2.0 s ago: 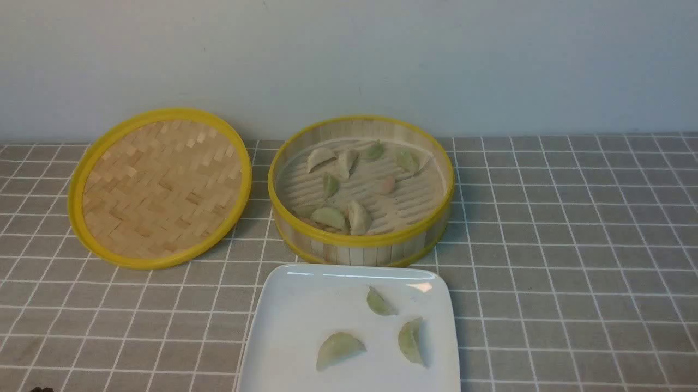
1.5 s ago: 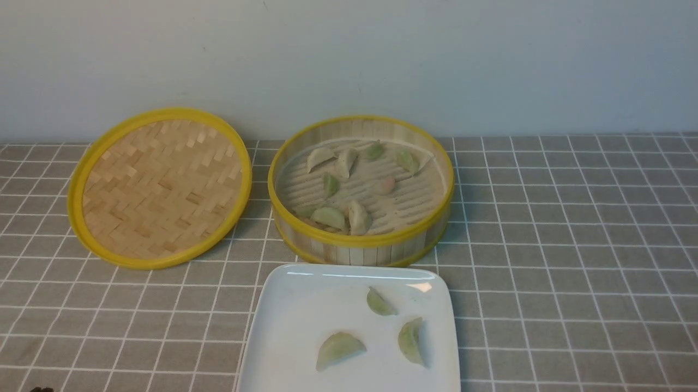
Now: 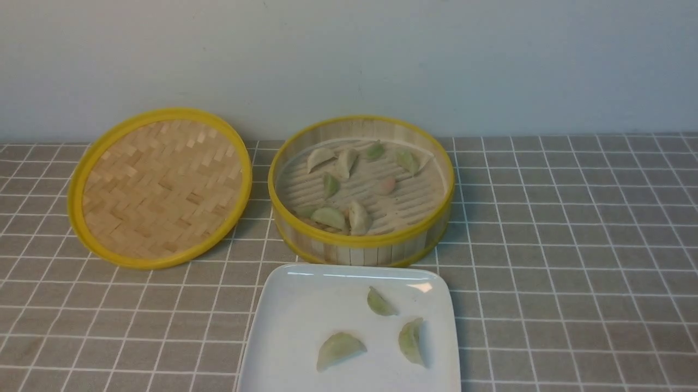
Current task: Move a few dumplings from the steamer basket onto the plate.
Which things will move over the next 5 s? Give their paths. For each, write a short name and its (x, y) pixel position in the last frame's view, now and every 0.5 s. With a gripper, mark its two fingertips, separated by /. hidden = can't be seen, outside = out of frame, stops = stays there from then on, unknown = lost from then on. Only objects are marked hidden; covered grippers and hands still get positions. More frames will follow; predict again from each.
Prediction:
green dumpling: (330, 185) (330, 185) (330, 185) (330, 185) (329, 175) (328, 162) (324, 179) (309, 315) (303, 340) stops
robot's left gripper: outside (185, 229)/(185, 229) (305, 176)/(305, 176) (333, 175)/(336, 176) (318, 181)/(342, 189) (314, 186)/(323, 189) (324, 208)/(335, 211) (307, 329)/(322, 338) (288, 331)/(296, 336) (194, 339)/(194, 339) (161, 358)/(161, 358)
robot's right gripper: outside outside outside outside outside outside outside outside (574, 162)/(574, 162) (424, 152)/(425, 152) (342, 195)/(364, 186)

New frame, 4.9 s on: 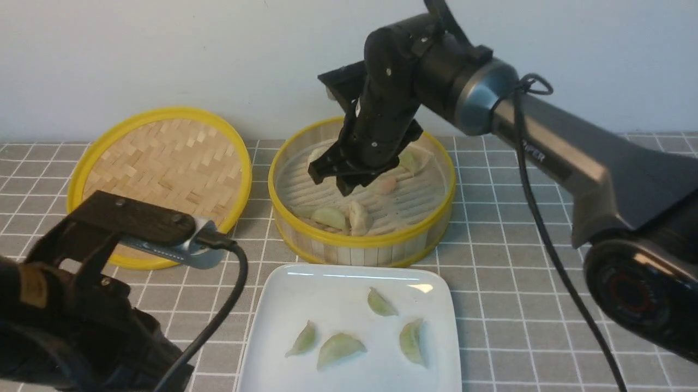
white dumpling: (359, 218) (359, 218) (360, 218) (361, 218) (364, 243) (368, 268) (376, 375) stops
pink dumpling: (383, 186) hidden hidden hidden hidden hidden hidden (383, 186) (383, 186) (385, 184) (378, 215)
robot's left gripper: (172, 364)/(172, 364) (101, 355)/(101, 355) (85, 372)/(85, 372) (81, 387)/(81, 387) (81, 386)/(81, 386) (87, 354)/(87, 354) (77, 343)/(77, 343) (87, 348)/(87, 348) (88, 361)/(88, 361) (88, 361)/(88, 361) (90, 355)/(90, 355)
robot's right gripper: (346, 185)/(362, 178) (345, 212)/(370, 200) (348, 208)/(366, 201) (356, 203)/(380, 192) (354, 216)/(372, 208) (348, 256)/(369, 246) (333, 319)/(373, 290) (347, 150)/(387, 134) (371, 181)/(409, 171) (371, 188)/(400, 180) (363, 139)/(389, 133)

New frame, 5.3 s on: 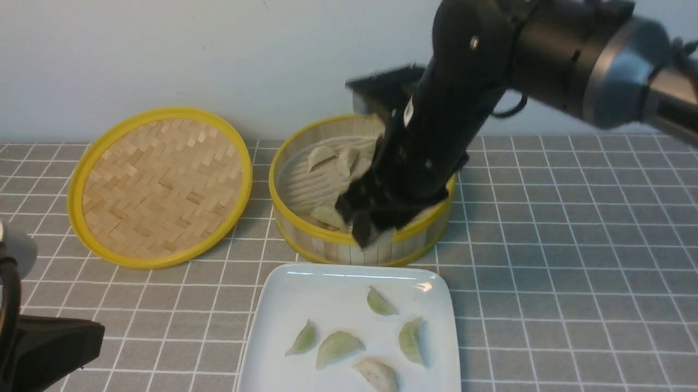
pink dumpling: (374, 234) (374, 338) stops
robot's left gripper: (92, 343)/(92, 343) (91, 333)/(91, 333) (94, 354)/(94, 354) (110, 381)/(110, 381) (132, 372)/(132, 372) outside outside outside outside stops
robot's right gripper: (365, 231)/(392, 218) (355, 338)/(395, 307) (405, 185)/(424, 173) outside outside outside stops

